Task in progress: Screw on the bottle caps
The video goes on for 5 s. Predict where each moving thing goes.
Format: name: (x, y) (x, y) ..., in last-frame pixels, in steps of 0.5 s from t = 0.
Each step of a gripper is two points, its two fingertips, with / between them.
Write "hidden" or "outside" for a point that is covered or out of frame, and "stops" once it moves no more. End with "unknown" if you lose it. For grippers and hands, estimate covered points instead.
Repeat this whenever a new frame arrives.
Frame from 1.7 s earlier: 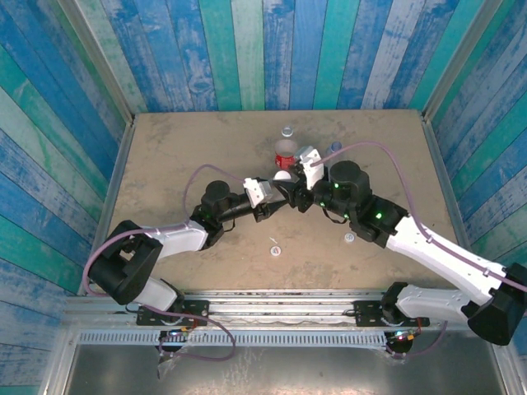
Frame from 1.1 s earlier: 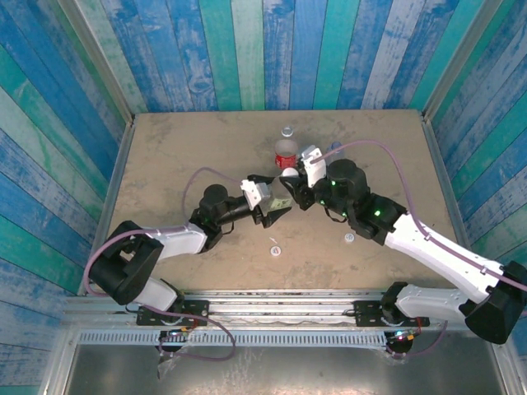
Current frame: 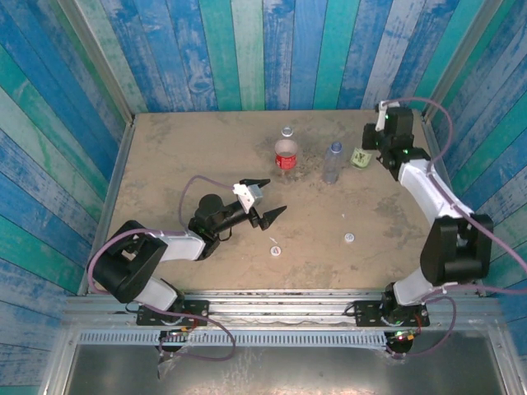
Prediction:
green-label bottle with white cap: (363, 149) (360, 140) (358, 133) stops
red-label clear bottle: (286, 155) (286, 155) (286, 155) (286, 155) (286, 155) (285, 154) (285, 157) (284, 166) (285, 175) (285, 183) (286, 190)
robot's left gripper: (270, 182)/(285, 206) (269, 184)/(284, 208) (270, 183)/(285, 207) (269, 172)/(286, 194) (270, 144)/(291, 161) (280, 136)/(300, 153) (282, 140)/(297, 152) (283, 153)/(295, 168) (287, 173)/(295, 192) (286, 171)/(296, 197) (286, 171)/(296, 193)
robot's right gripper: (367, 128)/(379, 128) (358, 110)/(370, 110) (353, 114)/(372, 112) (364, 107)/(397, 107) (361, 135)/(392, 134) (362, 144)/(394, 143) (364, 146)/(396, 144) (354, 163)/(383, 160) (331, 187)/(360, 180) stops

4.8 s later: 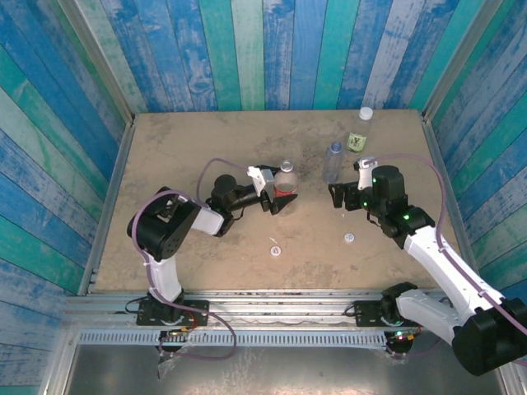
red-label clear bottle: (286, 188) (286, 192) (287, 196) stops
robot's left gripper: (285, 171)/(296, 195) (287, 173)/(295, 191) (288, 177)/(296, 194) (290, 184)/(297, 202) stops
robot's right gripper: (330, 186)/(358, 181) (331, 185)/(359, 181) (336, 192)/(364, 189) (338, 218)/(361, 219) (341, 229)/(357, 230) (343, 234)/(355, 235) (344, 236)/(354, 237) (345, 235)/(353, 235) (334, 210)/(343, 209) (320, 180)/(329, 178) (298, 171)/(307, 166)

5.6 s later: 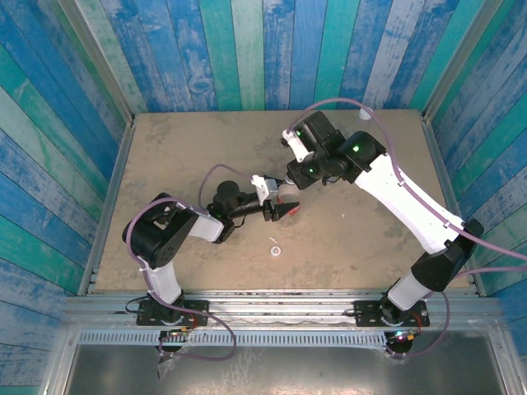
robot's right gripper: (289, 176)/(298, 170) (287, 176)/(296, 171) (287, 178)/(296, 172) (287, 177)/(295, 172) (287, 180)/(297, 174) (283, 181)/(300, 172) (286, 169)/(304, 161) (293, 172)/(306, 166) stops

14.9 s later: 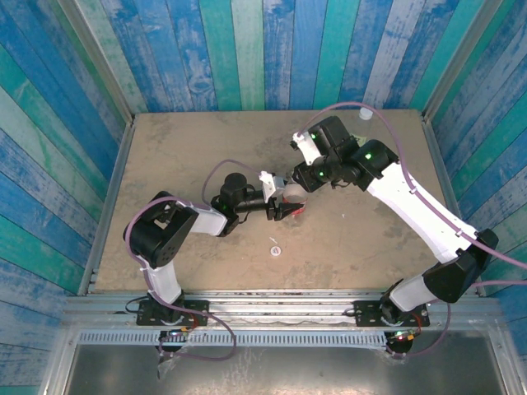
small white bottle cap: (296, 175) (297, 175) (298, 175) (299, 176) (300, 176) hidden hidden hidden hidden (306, 179) (307, 179)
robot's right gripper: (294, 177)/(304, 171) (295, 177)/(303, 172) (295, 174)/(302, 170) (297, 175)/(304, 171) (297, 175)/(305, 171) (296, 177)/(305, 172) (296, 176)/(304, 173) (298, 175)/(306, 172) (302, 174)/(310, 171) (302, 173)/(310, 169) (312, 167)/(320, 163)

